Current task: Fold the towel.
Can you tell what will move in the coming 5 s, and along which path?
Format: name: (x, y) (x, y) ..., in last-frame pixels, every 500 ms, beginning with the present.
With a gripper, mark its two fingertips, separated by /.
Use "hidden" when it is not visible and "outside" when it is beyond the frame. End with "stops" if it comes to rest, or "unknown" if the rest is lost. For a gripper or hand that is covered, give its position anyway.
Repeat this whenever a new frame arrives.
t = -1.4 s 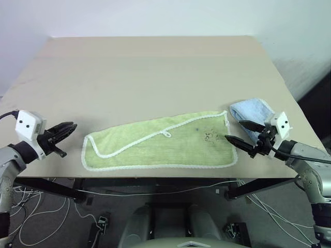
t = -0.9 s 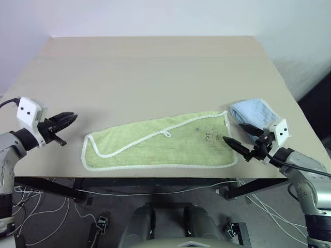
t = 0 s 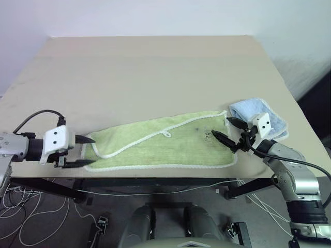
green towel: (167, 144) (167, 144) (167, 144) (166, 144) (166, 143) (166, 143) (166, 143) (164, 112) (161, 75) (160, 113) (160, 128)
left gripper: (96, 142)/(97, 161) (101, 142)/(101, 156) (106, 142)/(106, 151) (107, 141)/(107, 145) (101, 141)/(103, 145) (101, 142)/(103, 146) (103, 143)/(104, 147) (94, 100)/(96, 104) (80, 50)/(83, 53) (82, 110)/(85, 114) (83, 133)/(86, 137)
right gripper: (211, 130)/(226, 117) (212, 132)/(227, 119) (212, 133)/(228, 121) (213, 131)/(229, 118) (215, 122)/(226, 103) (217, 118)/(222, 104) (218, 115)/(218, 110) (230, 85)/(229, 81) (244, 49)/(244, 43) (237, 116)/(236, 111) (236, 140)/(236, 135)

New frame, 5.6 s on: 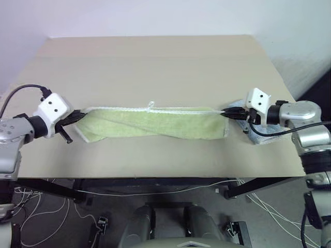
green towel: (152, 123) (154, 120) (155, 120) (155, 120) (155, 120) (156, 120) (161, 120) (167, 119) (177, 119) (163, 121) (155, 122)
left gripper: (84, 112)/(87, 114) (93, 113)/(95, 115) (94, 111)/(100, 118) (81, 104)/(99, 117) (71, 101)/(90, 115) (100, 107)/(114, 125) (107, 110)/(120, 129) (114, 114)/(127, 132) (120, 115)/(132, 133) (125, 116)/(138, 134) (128, 120)/(141, 138)
right gripper: (220, 114)/(221, 110) (217, 104)/(217, 101) (215, 107)/(218, 101) (220, 105)/(232, 86) (214, 117)/(227, 106) (208, 128)/(207, 124) (218, 125)/(217, 121) (228, 122)/(227, 118) (235, 112)/(234, 109) (187, 119)/(189, 117) (170, 127)/(172, 125)

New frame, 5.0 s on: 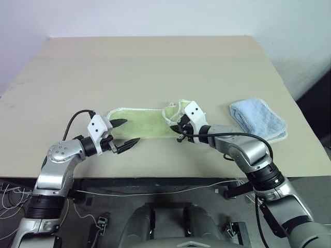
green towel: (155, 122) (156, 122) (156, 122) (156, 122) (157, 122) (159, 122) (153, 121) (138, 119) (157, 118) (159, 121) (159, 121)
left gripper: (128, 120)/(141, 138) (124, 125)/(138, 138) (117, 142)/(131, 141) (109, 137)/(114, 132) (108, 130)/(111, 122) (119, 130)/(122, 127) (107, 125)/(109, 123) (99, 104)/(101, 103) (165, 119)/(168, 120) (168, 125)/(175, 130) (151, 111)/(158, 116)
right gripper: (170, 127)/(172, 125) (172, 120)/(182, 111) (175, 119)/(179, 116) (183, 106)/(185, 104) (188, 90)/(190, 88) (191, 101)/(193, 99) (194, 107)/(196, 105) (198, 111)/(200, 109) (201, 112)/(203, 110) (202, 114)/(204, 112) (187, 102)/(189, 100)

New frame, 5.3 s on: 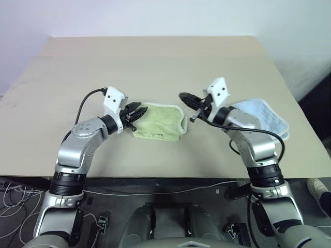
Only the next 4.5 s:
green towel: (159, 121) (158, 122) (158, 122) (159, 122) (163, 122) (167, 123) (160, 116) (122, 87) (64, 99) (65, 105)
left gripper: (142, 103)/(148, 107) (150, 121)/(152, 123) (127, 109)/(129, 109) (131, 125)/(135, 120) (138, 126)/(142, 120) (152, 134)/(155, 131) (144, 121)/(146, 118) (111, 87)/(112, 86) (53, 108)/(55, 106) (56, 113)/(59, 107)
right gripper: (178, 95)/(180, 92) (163, 121)/(165, 119) (174, 115)/(176, 113) (190, 116)/(192, 115) (192, 119)/(194, 117) (195, 125)/(197, 123) (197, 125)/(199, 123) (199, 125)/(201, 122) (198, 123)/(200, 121) (195, 123)/(198, 121)

